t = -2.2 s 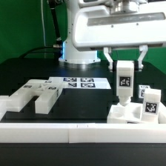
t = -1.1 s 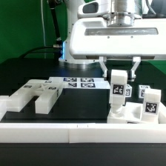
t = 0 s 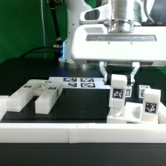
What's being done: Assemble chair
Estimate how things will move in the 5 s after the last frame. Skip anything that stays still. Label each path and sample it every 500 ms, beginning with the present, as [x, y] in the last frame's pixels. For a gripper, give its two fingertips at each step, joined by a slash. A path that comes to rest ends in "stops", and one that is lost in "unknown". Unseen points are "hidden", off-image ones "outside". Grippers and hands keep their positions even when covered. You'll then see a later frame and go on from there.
white chair leg: [118, 95] [119, 99] [119, 100] [118, 100] [116, 101] [116, 101] [116, 101] [116, 101] [116, 101] [115, 101] [115, 101]
gripper: [111, 83]/[126, 84] [113, 88]/[127, 89] [112, 89]/[127, 90] [112, 91]/[127, 92] [103, 89]/[135, 91] [100, 77]/[133, 79] [99, 81]/[132, 82] [98, 82]/[131, 82] [97, 89]/[131, 89] [103, 91]/[125, 91] [107, 90]/[122, 91]

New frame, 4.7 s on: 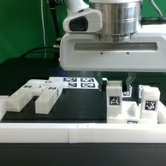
white chair leg: [114, 101] [115, 101] [118, 101] [122, 102] [125, 103] stops
white chair seat: [132, 116] [132, 116] [135, 117] [138, 117] stops
white chair leg: [150, 105] [150, 107] [153, 107] [158, 107] [160, 106] stops
gripper: [106, 90]/[122, 91] [106, 90]/[121, 92] [112, 90]/[124, 94] [117, 89]/[123, 95] [123, 90]/[124, 96] [127, 90]/[125, 96] [124, 87]/[132, 99] [117, 88]/[138, 98] [111, 92]/[142, 98] [107, 93]/[140, 96] [116, 94]/[130, 96]

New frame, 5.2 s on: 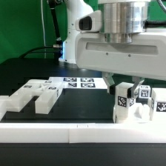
white chair leg: [125, 102] [127, 104] [128, 105] [128, 105] [128, 105] [128, 105] [128, 105] [127, 105] [125, 105] [126, 105] [127, 105]
gripper: [115, 94]/[128, 97] [117, 94]/[126, 98] [121, 94]/[122, 99] [122, 93]/[121, 99] [121, 91]/[133, 101] [117, 92]/[141, 100] [112, 94]/[143, 98] [110, 95]/[140, 97] [117, 96]/[132, 97] [119, 95]/[131, 98] [124, 95]/[129, 99]

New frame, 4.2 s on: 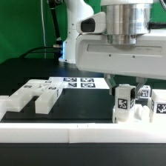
white chair leg: [125, 105] [126, 105] [127, 105] [129, 106] [129, 106] [129, 106] [129, 106] [127, 105] [126, 105] [127, 106] [128, 107]
gripper: [118, 95]/[132, 97] [120, 95]/[129, 99] [125, 95]/[128, 100] [126, 94]/[127, 100] [121, 91]/[137, 102] [115, 92]/[143, 99] [112, 93]/[144, 98] [116, 95]/[137, 97] [120, 95]/[133, 98] [122, 96]/[130, 100] [126, 96]/[128, 100]

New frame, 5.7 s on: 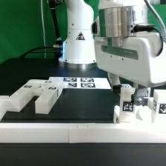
white chair leg: [128, 107] [128, 107] [127, 107] [126, 106] [124, 107] [124, 107] [127, 107] [128, 108] stops
gripper: [120, 94]/[135, 103] [114, 95]/[143, 100] [111, 96]/[144, 99] [109, 97]/[142, 98] [117, 98]/[132, 99] [116, 98]/[129, 100] [121, 97]/[127, 101] [123, 96]/[128, 102] [116, 95]/[137, 103] [109, 96]/[140, 100] [109, 97]/[143, 100]

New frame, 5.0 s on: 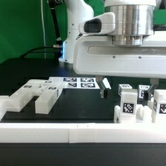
white chair leg: [129, 108] [126, 107] [125, 107] [127, 108] [128, 108] [129, 108] [129, 108] [129, 108] [129, 108] [128, 108] [127, 108]
gripper: [109, 97]/[143, 100] [115, 98]/[137, 99] [118, 98]/[133, 100] [119, 97]/[130, 101] [126, 97]/[130, 101] [128, 97]/[130, 102] [122, 95]/[137, 104] [115, 96]/[143, 102] [112, 97]/[145, 100] [112, 98]/[143, 100] [120, 98]/[135, 100]

